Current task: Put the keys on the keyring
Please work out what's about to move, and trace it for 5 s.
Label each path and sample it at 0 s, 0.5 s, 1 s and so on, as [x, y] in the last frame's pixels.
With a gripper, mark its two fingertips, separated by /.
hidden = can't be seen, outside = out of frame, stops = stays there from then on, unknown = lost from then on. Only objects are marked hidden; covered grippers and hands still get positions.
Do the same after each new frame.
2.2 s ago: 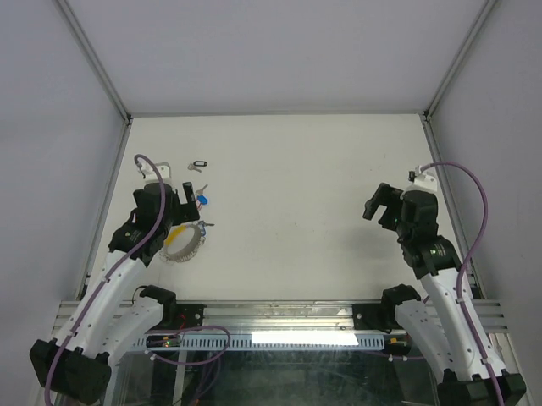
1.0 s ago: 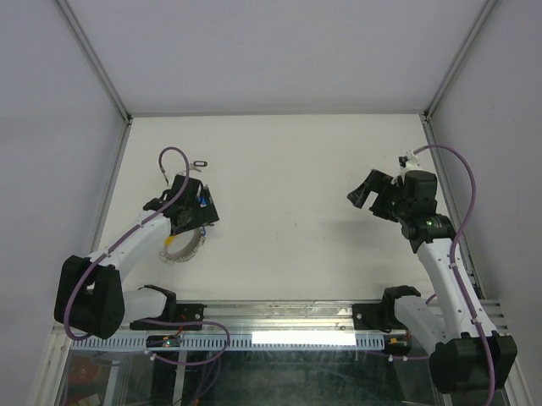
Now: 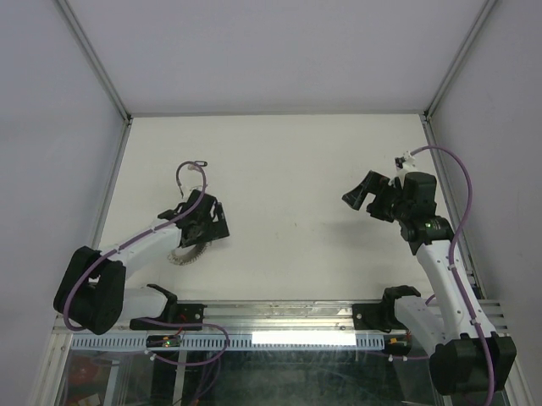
large keyring with yellow sleeve: [189, 245] [243, 252] [270, 255] stops
key with blue tag: hidden [202, 196] [202, 196] [202, 196] [202, 196] [201, 196] [201, 195] [201, 195] [201, 195] [201, 195] [214, 195]
robot's left gripper: [197, 241]/[225, 234] [245, 249]/[274, 249] [260, 214]/[290, 217] [183, 186]/[204, 181] [188, 194]/[199, 192] [193, 194]/[198, 193] [198, 194]/[198, 193] [190, 190]/[199, 188] [190, 194]/[202, 192] [196, 195]/[204, 193] [208, 193]/[213, 193]
robot's right gripper: [344, 197]/[367, 205] [345, 198]/[367, 206] [347, 199]/[370, 206] [344, 204]/[363, 210] [341, 208]/[358, 213] stops

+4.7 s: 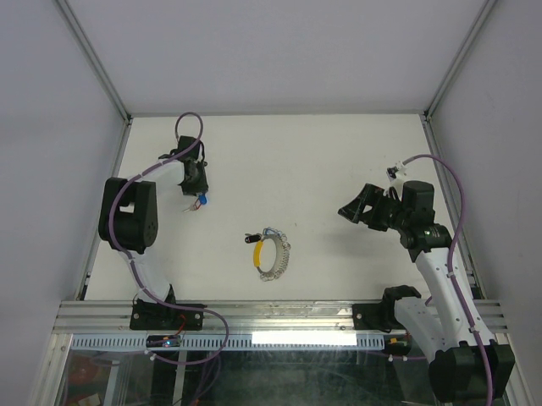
key with blue tag: [202, 195] [223, 195] [257, 196] [296, 206] [318, 210] stops
key with red tag: [194, 206] [194, 206] [194, 206] hidden hidden [194, 206] hidden [194, 206] [194, 206] [195, 206] [265, 204]
robot's left gripper: [197, 194]/[204, 193] [222, 193]/[227, 193] [256, 194]/[257, 194] [294, 197]/[295, 197] [269, 193]/[281, 196] [192, 203]/[202, 200] [190, 211]/[198, 208] [191, 205]/[196, 203] [192, 206]/[195, 205] [193, 206]/[194, 206] [255, 195]/[256, 195]

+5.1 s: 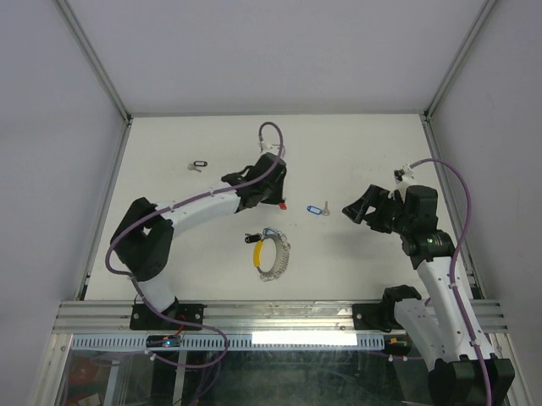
key with red tag: [281, 204] [314, 219] [314, 219] [314, 219] [314, 219] [314, 219] [314, 219] [314, 219] [314, 219] [314, 219] hidden
key with black tag: [197, 166] hidden [197, 166] [197, 166] [197, 166] [198, 166] [222, 178] [270, 200] [294, 211] stops
robot's left gripper: [279, 196]/[280, 196] [249, 172]/[258, 172] [183, 154]/[198, 153] [185, 159]/[197, 159] [188, 161]/[197, 161] [194, 162]/[195, 162] [202, 160]/[203, 160] [296, 199]/[296, 199] [286, 200]/[301, 205] [244, 190]/[268, 195] [233, 200]/[255, 207]
robot's right gripper: [344, 210]/[364, 216] [345, 211]/[365, 218] [344, 211]/[364, 218] [343, 212]/[363, 218] [343, 211]/[363, 217] [342, 211]/[362, 217] [342, 211]/[362, 217] [341, 211]/[360, 217] [342, 213]/[362, 219] [326, 218]/[344, 226] [286, 225]/[296, 226]

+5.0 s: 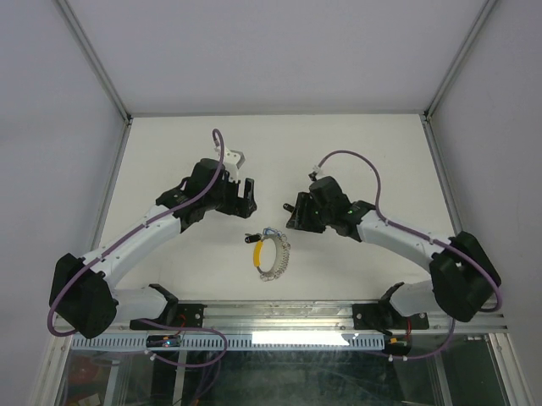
robot's right gripper: [288, 225]/[298, 226] [282, 221]/[289, 222] [279, 225]/[284, 225] [279, 227]/[284, 227] [278, 232]/[282, 232] [278, 228]/[284, 228] [271, 223]/[276, 223] [274, 227]/[279, 227] [275, 230]/[278, 230] [276, 232]/[276, 232] [274, 221]/[274, 221]

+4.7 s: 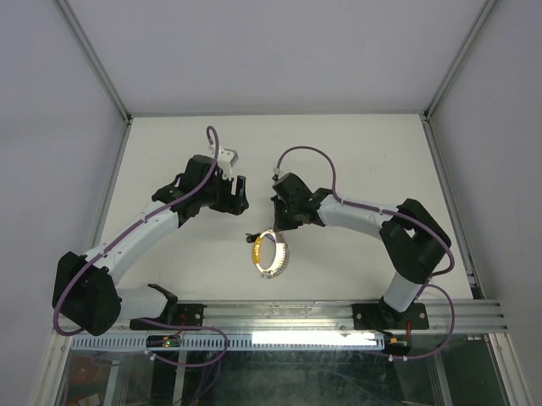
large keyring with yellow sleeve: [270, 253] [274, 237] [282, 226] [284, 225] [281, 233] [282, 241] [299, 229] [311, 227] [309, 226] [296, 243] [294, 251]
robot's left gripper: [228, 200]/[247, 205] [228, 198]/[247, 203] [227, 181]/[247, 189] [239, 179]/[255, 191] [257, 189]/[269, 206] [261, 189]/[267, 199] [284, 206]/[288, 219] [312, 190]/[315, 198] [306, 193]/[308, 204] [288, 208]/[289, 216] [284, 234]/[284, 240]
robot's right gripper: [275, 228]/[275, 228] [276, 221]/[276, 221] [282, 204]/[282, 204] [285, 211]/[285, 211] [279, 216]/[279, 216] [279, 221]/[279, 221] [301, 208]/[301, 208] [318, 209]/[318, 209] [313, 209]/[313, 209] [297, 226]/[297, 226] [293, 237]/[293, 237]

